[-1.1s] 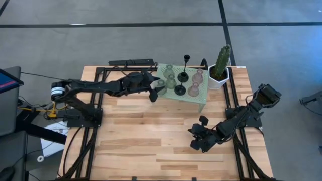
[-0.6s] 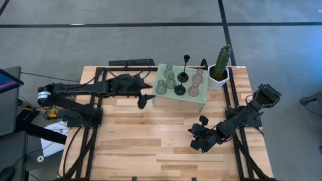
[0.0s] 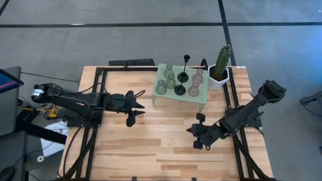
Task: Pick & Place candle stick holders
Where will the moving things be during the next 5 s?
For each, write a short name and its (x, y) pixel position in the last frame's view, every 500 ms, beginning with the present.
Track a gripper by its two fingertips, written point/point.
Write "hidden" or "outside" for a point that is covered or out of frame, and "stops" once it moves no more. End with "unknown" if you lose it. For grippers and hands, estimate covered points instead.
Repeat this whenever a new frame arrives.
robot's left gripper: (144, 107)/(144, 112) (148, 107)/(148, 107) (144, 113)/(144, 113) (131, 107)/(131, 107) (123, 104)/(123, 104) (117, 104)/(117, 104) (117, 105)/(117, 105) (117, 105)/(117, 105) (117, 105)/(117, 105) (120, 108)/(120, 108) (126, 115)/(126, 115)
robot's right gripper: (186, 131)/(186, 131) (194, 114)/(194, 114) (197, 111)/(197, 111) (200, 109)/(200, 109) (205, 106)/(205, 106) (210, 104)/(210, 104) (216, 101)/(216, 101) (210, 105)/(210, 105) (204, 116)/(204, 116) stops

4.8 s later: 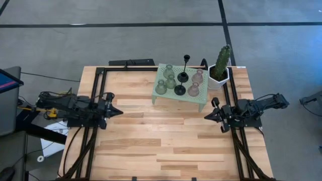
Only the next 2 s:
robot's left gripper: (124, 113)/(124, 113) (128, 119)/(128, 119) stops

